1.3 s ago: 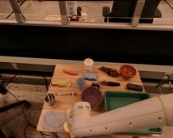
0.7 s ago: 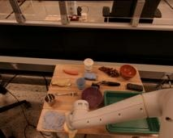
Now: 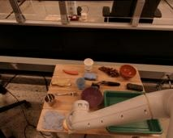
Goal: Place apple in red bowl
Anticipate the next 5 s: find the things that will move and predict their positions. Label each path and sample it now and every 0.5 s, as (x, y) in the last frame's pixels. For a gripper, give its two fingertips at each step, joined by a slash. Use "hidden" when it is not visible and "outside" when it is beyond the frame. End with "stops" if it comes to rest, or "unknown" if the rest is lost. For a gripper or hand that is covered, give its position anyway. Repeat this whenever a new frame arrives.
yellow-red apple: (68, 125) (72, 119) (77, 114) (82, 108) (86, 102) (91, 97) (96, 91) (101, 85) (102, 84) (102, 85) (102, 87)
robot's right gripper: (68, 126)/(67, 122) (73, 119)/(73, 118) (76, 106)/(76, 105) (83, 86)/(83, 85) (97, 78)/(97, 72) (100, 77)/(100, 76) (102, 80)/(102, 79) (102, 83)/(102, 81) (103, 85)/(103, 84) (102, 87)/(102, 86) (101, 89)/(101, 88)

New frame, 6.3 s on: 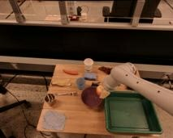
yellow-red apple: (101, 90) (102, 87) (105, 82) (110, 73) (116, 67) (120, 66) (121, 66) (124, 66) (126, 67) (127, 67) (128, 68)
robot's right gripper: (100, 92)/(100, 87) (102, 87)/(102, 85) (104, 82)/(104, 80) (111, 73)/(111, 72) (115, 67)/(115, 66) (122, 66)/(122, 65) (119, 65)/(119, 64) (126, 65)/(126, 64) (126, 66)/(126, 65) (127, 65)/(127, 64) (128, 67)/(129, 64)

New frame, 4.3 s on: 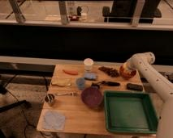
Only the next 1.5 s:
robot's right gripper: (126, 66)/(126, 65) (127, 66)/(128, 65) (127, 69)/(129, 61) (126, 72)/(130, 57)

